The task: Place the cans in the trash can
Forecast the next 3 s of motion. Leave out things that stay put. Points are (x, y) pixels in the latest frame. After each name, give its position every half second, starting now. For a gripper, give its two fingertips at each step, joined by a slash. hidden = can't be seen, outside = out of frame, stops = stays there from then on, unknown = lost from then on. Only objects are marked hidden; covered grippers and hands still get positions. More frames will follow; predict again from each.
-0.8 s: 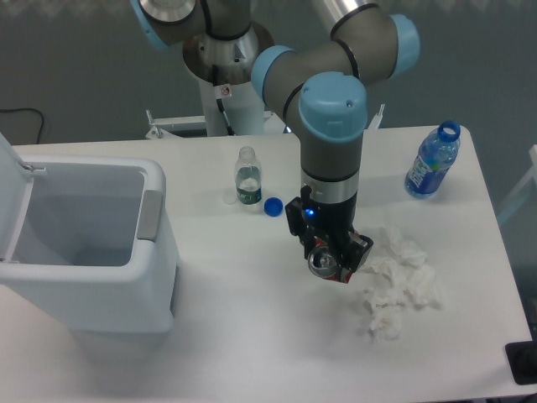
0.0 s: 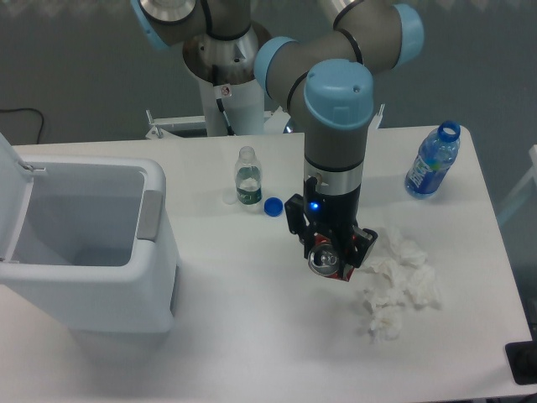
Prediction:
crushed red can: (330, 259) (319, 248) (268, 226) (205, 200) (156, 197) (117, 213) (78, 229)
black robot gripper: (311, 254)/(346, 268) (298, 247)/(338, 257) (245, 223)/(291, 231) (182, 195)/(233, 200) (133, 187)/(186, 193) (96, 194)/(148, 206) (58, 202)/(111, 218)

